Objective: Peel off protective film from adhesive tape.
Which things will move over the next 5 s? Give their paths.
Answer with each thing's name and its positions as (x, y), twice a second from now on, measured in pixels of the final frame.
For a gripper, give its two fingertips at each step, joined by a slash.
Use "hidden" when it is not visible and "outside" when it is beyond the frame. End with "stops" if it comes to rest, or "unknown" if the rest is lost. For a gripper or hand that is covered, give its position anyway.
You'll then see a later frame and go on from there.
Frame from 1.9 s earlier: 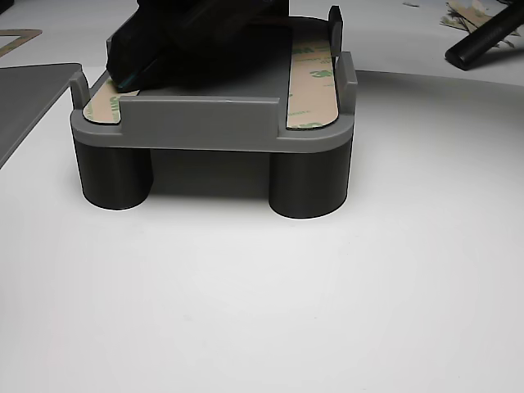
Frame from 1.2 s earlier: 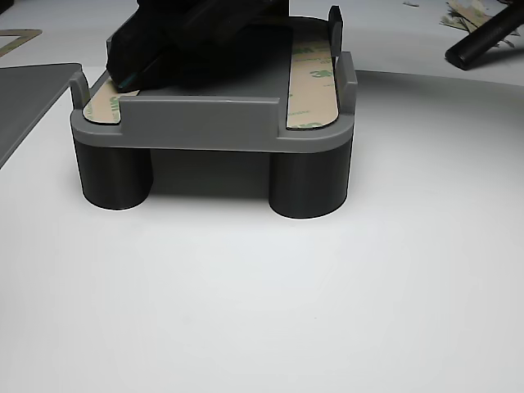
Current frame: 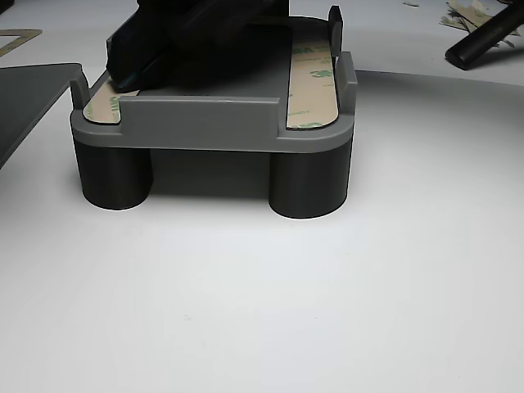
left gripper: outside outside (49, 122)/(57, 116) (60, 131)/(68, 125) (71, 140)/(79, 134) (80, 147)/(88, 142) (83, 148)/(91, 142) (84, 148)/(93, 143) (85, 149)/(93, 143) (84, 150)/(92, 145) (82, 154)/(90, 148)

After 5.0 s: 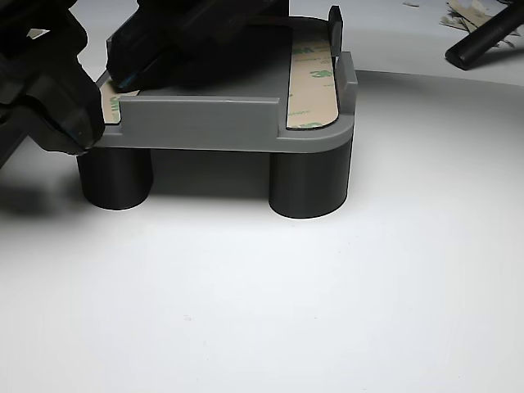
left gripper: (82, 154)/(90, 148) (83, 152)/(91, 146) (84, 150)/(92, 144) (84, 148)/(92, 142) (84, 146)/(92, 140) (83, 144)/(91, 138) (83, 142)/(91, 136) (83, 139)/(91, 134) (83, 137)/(91, 131) (80, 135)/(88, 129) (83, 129)/(91, 124)

